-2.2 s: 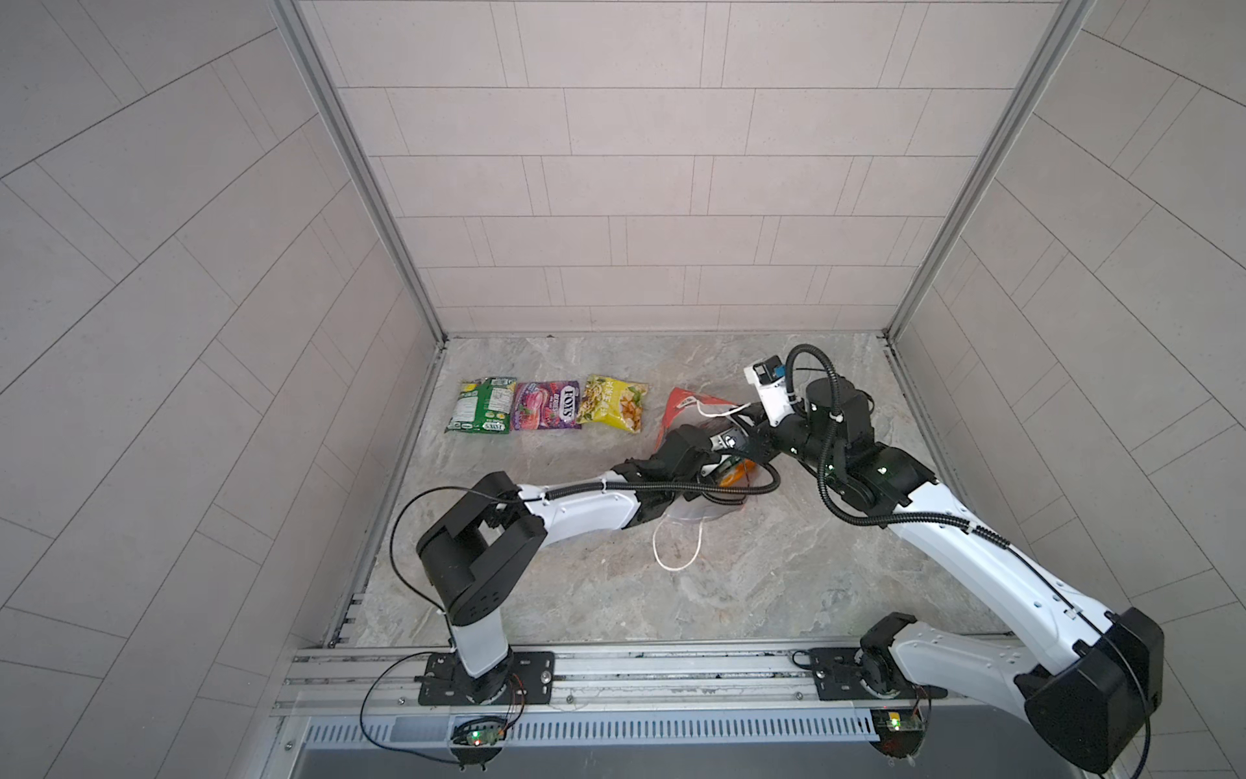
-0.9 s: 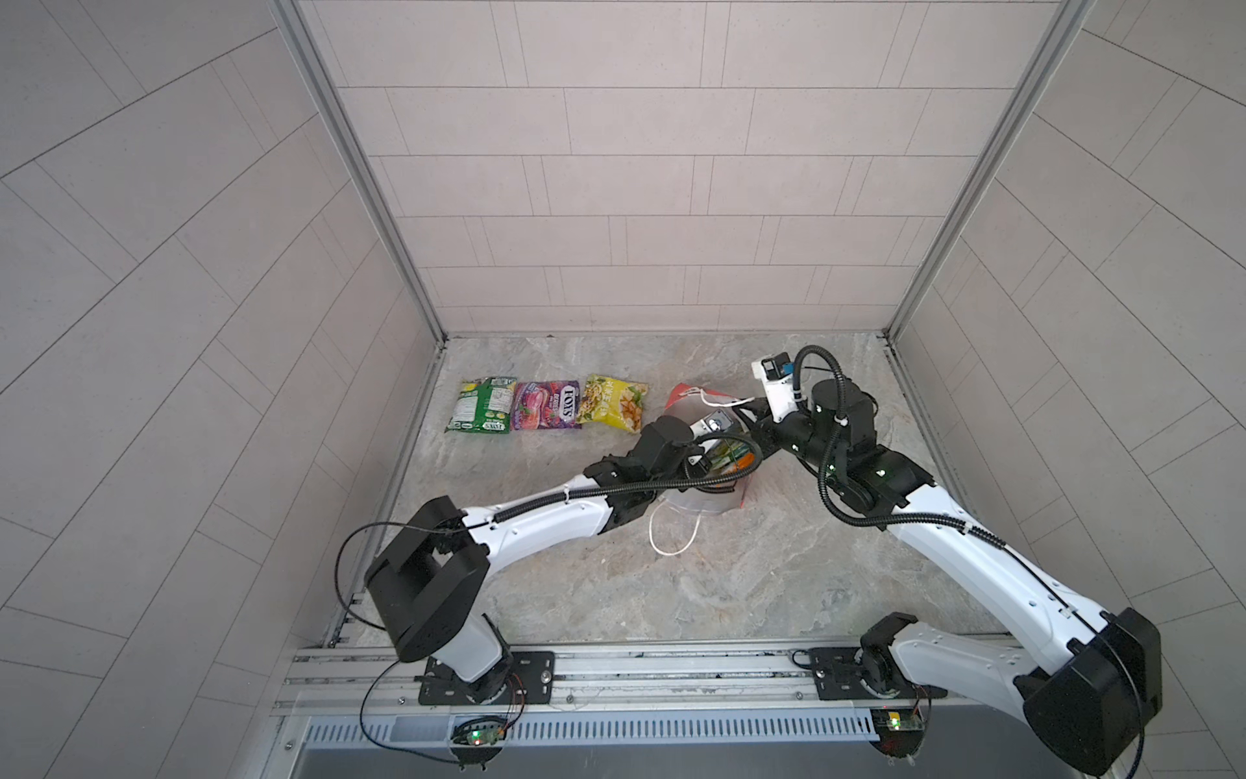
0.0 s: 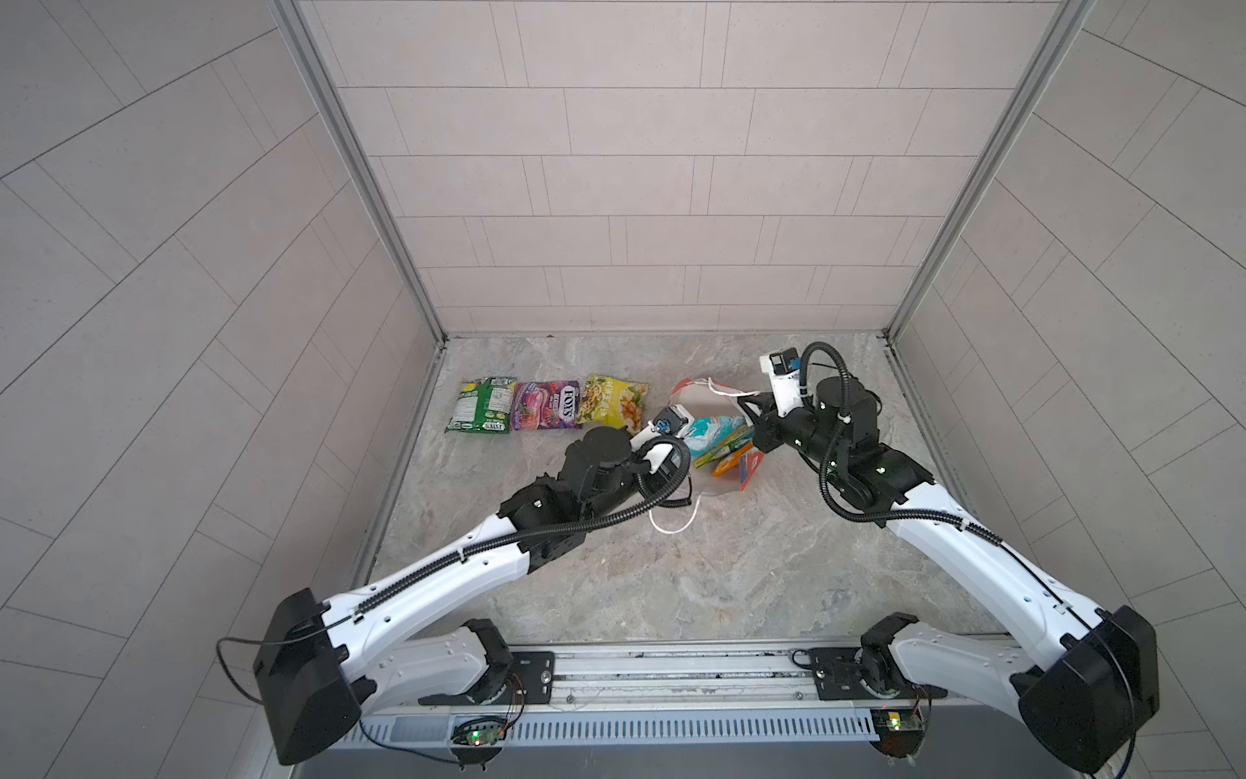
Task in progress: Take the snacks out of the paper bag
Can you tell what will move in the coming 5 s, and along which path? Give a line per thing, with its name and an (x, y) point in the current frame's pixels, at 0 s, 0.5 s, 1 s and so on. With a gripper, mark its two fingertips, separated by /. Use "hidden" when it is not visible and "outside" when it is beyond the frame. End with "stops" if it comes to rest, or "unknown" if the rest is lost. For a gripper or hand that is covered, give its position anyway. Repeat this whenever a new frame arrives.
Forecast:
red paper bag: (713, 436) (711, 436) (703, 444) (701, 444) (701, 446) (700, 442) (699, 439) (699, 438) (699, 438) (699, 440) (687, 458)
teal candy packet: (709, 434) (687, 432) (621, 376) hidden hidden hidden (471, 458) stops
left gripper: (683, 436)/(689, 444) (654, 438)/(660, 446) (602, 399)/(607, 405) (514, 403)/(524, 405) (498, 436)/(508, 440) (492, 442)/(501, 446) (486, 447)/(494, 453) (482, 446)/(497, 457) (481, 435)/(511, 445) (512, 413)/(555, 423) (605, 434)/(633, 452)
right gripper: (738, 397)/(742, 403) (738, 397)/(742, 403) (738, 397)/(742, 403) (734, 399)/(738, 405) (734, 399)/(738, 405) (735, 401)/(739, 407) (736, 403)/(740, 409) (736, 403)/(740, 409) (736, 403)/(740, 409) (734, 405)/(738, 411) (716, 438)/(720, 444)

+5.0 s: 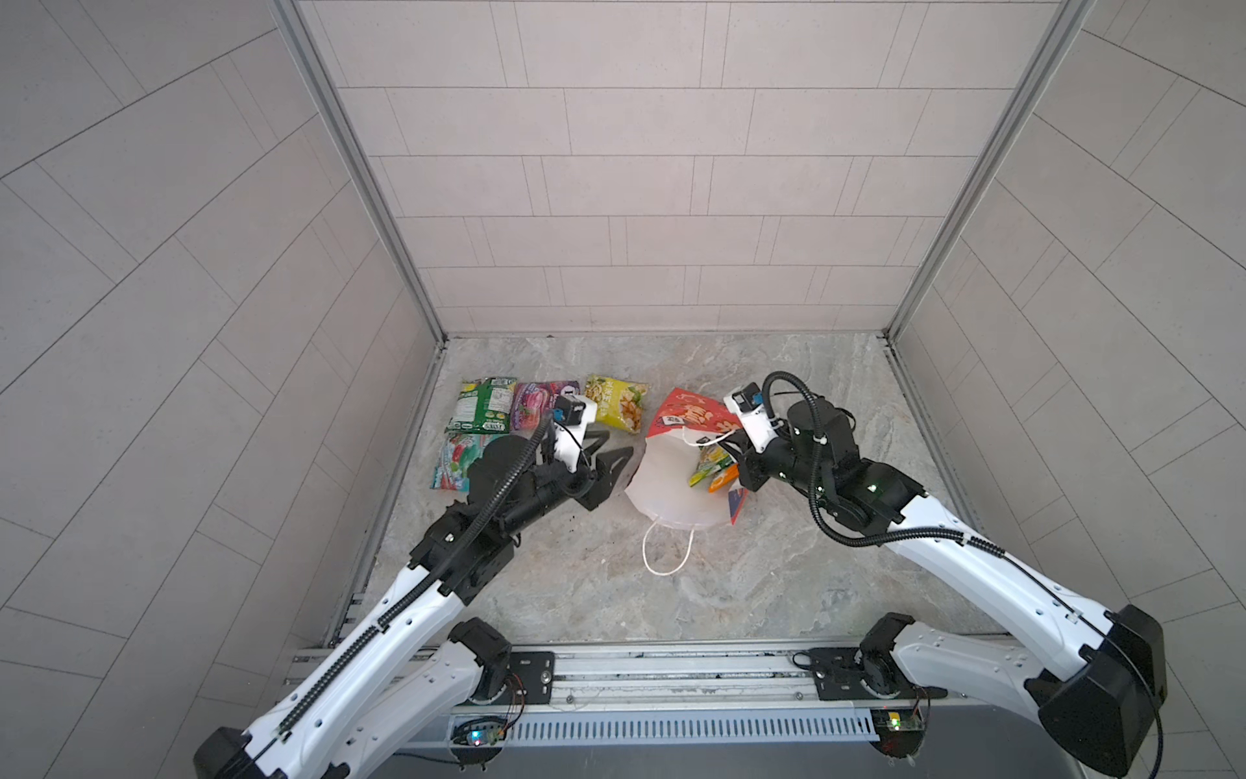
left gripper: (605, 434)/(633, 452) (658, 464)/(681, 489) (690, 470)/(706, 495) (710, 463)/(722, 488) (718, 460)/(730, 485) (724, 457)/(736, 482) (724, 456)/(736, 478) (725, 460)/(731, 469) (715, 458)/(721, 466) (693, 460)/(698, 468) (670, 461)/(676, 469)

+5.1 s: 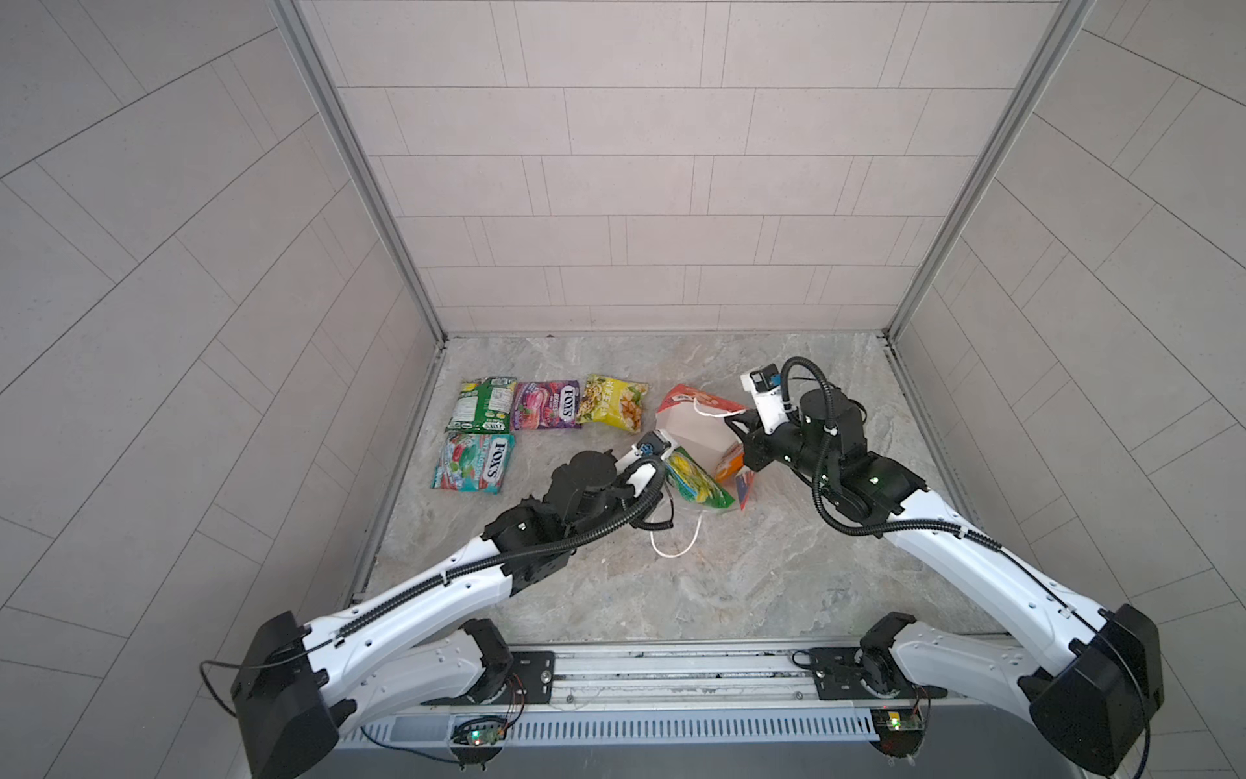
green and yellow candy packet: (695, 477) (668, 469) (611, 415) (561, 438) (551, 446) (522, 465) (532, 472) (536, 471) (540, 467) stops
left gripper: (666, 462)/(672, 469) (641, 442)/(646, 450) (588, 399)/(594, 407) (565, 432)/(572, 438) (555, 444)/(563, 450) (535, 469)/(543, 471) (553, 480)/(560, 482) (558, 477)/(566, 479) (559, 479)/(570, 481) (556, 479)/(574, 483) (555, 474)/(579, 478)

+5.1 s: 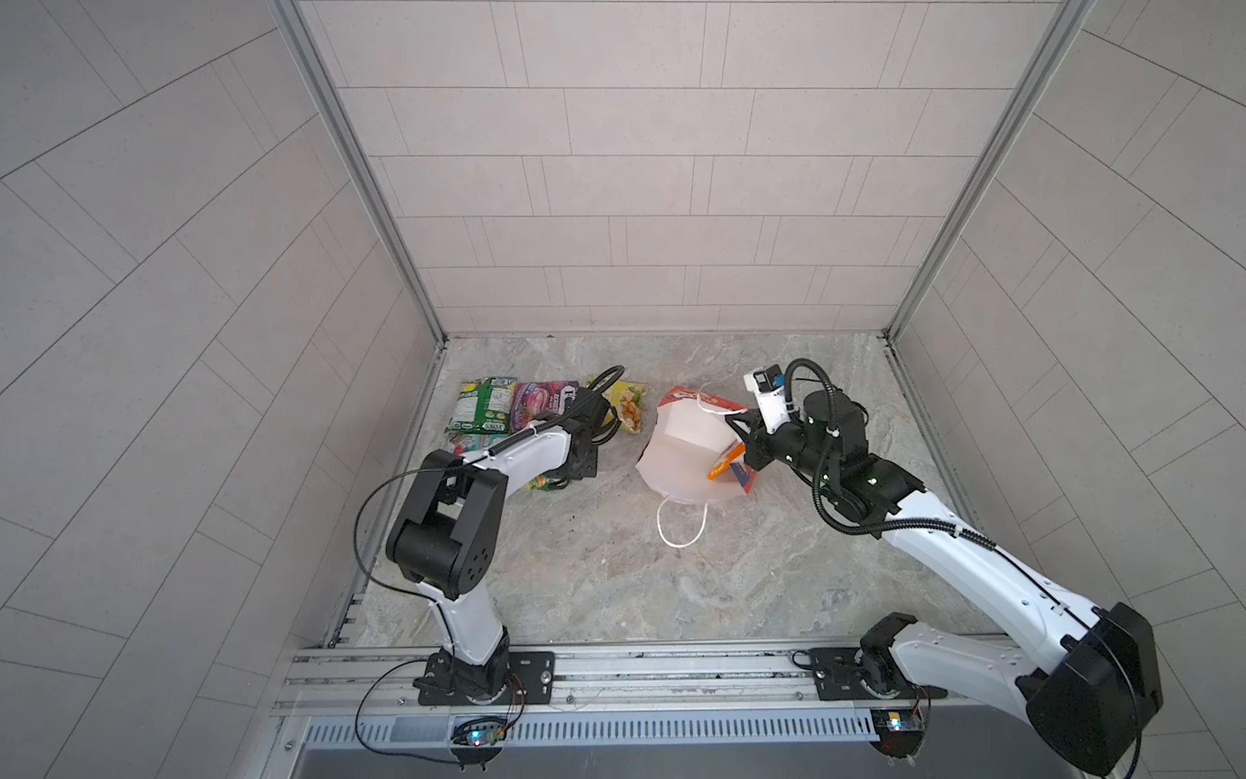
left gripper: (555, 473)/(580, 477) (553, 464)/(582, 467) (557, 463)/(586, 467) (581, 468)/(607, 475) (636, 466)/(657, 480) (685, 464)/(703, 484) (692, 469)/(707, 485) (700, 476)/(711, 493) (718, 474)/(730, 497) (728, 471)/(741, 495) (736, 468)/(749, 492)

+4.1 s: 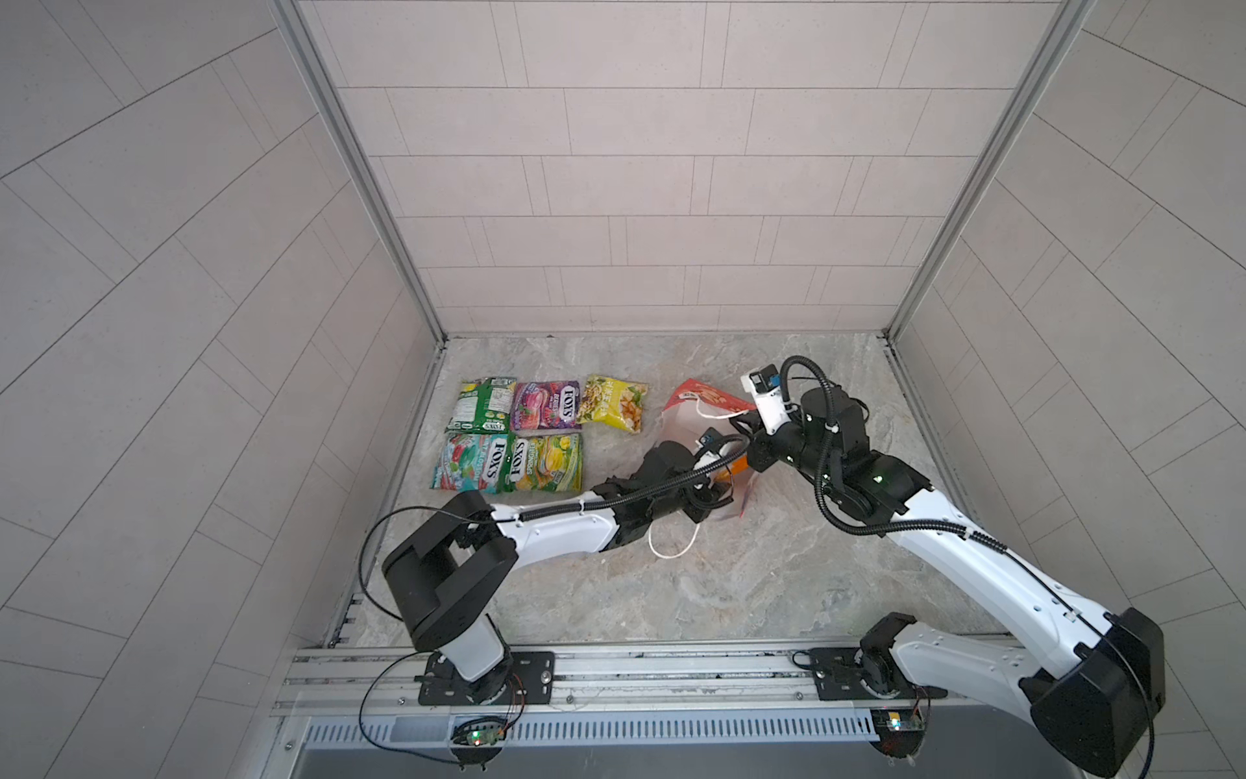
left gripper: (722, 473)/(736, 497) (730, 470)/(743, 494) (739, 467)/(751, 492) (740, 462)/(752, 487) (737, 457)/(749, 481) (731, 452)/(741, 473) stops

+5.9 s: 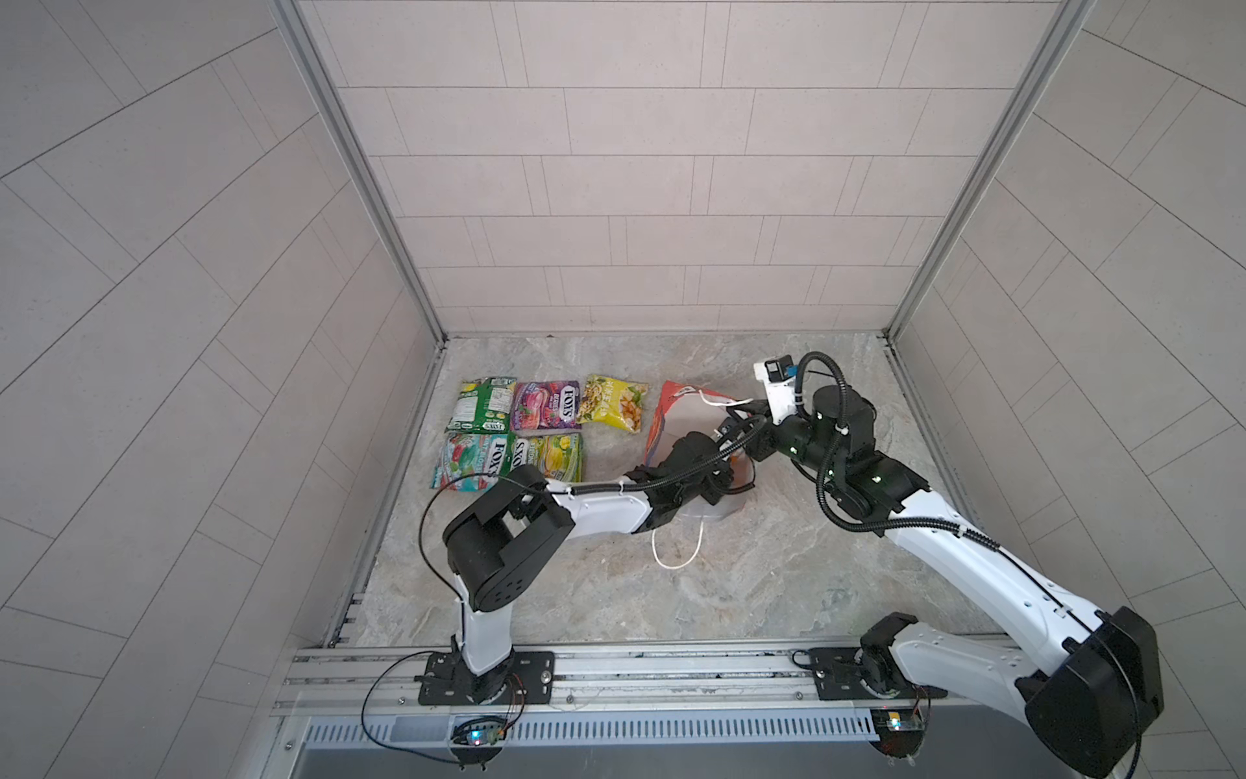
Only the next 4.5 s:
red paper bag: (699, 450) (711, 443) (722, 437) (734, 430) (737, 408) (740, 386) (744, 364) (736, 378) stops
orange snack packet: (736, 452) (737, 443) (737, 434) (738, 425) hidden hidden hidden hidden hidden (609, 458)
left gripper: (738, 452)/(744, 464) (732, 444)/(738, 454) (726, 436)/(732, 445) (720, 428)/(726, 436) (689, 430)/(696, 437) (658, 431)/(665, 438) (627, 432)/(635, 438) (648, 452)/(656, 456) (642, 455)/(652, 460) (637, 458)/(648, 464)
right gripper: (730, 405)/(734, 411) (734, 401)/(738, 406) (738, 396)/(742, 402) (742, 391)/(746, 397) (759, 381)/(763, 388) (777, 371)/(781, 378) (794, 360)/(798, 368) (785, 364)/(788, 372) stops

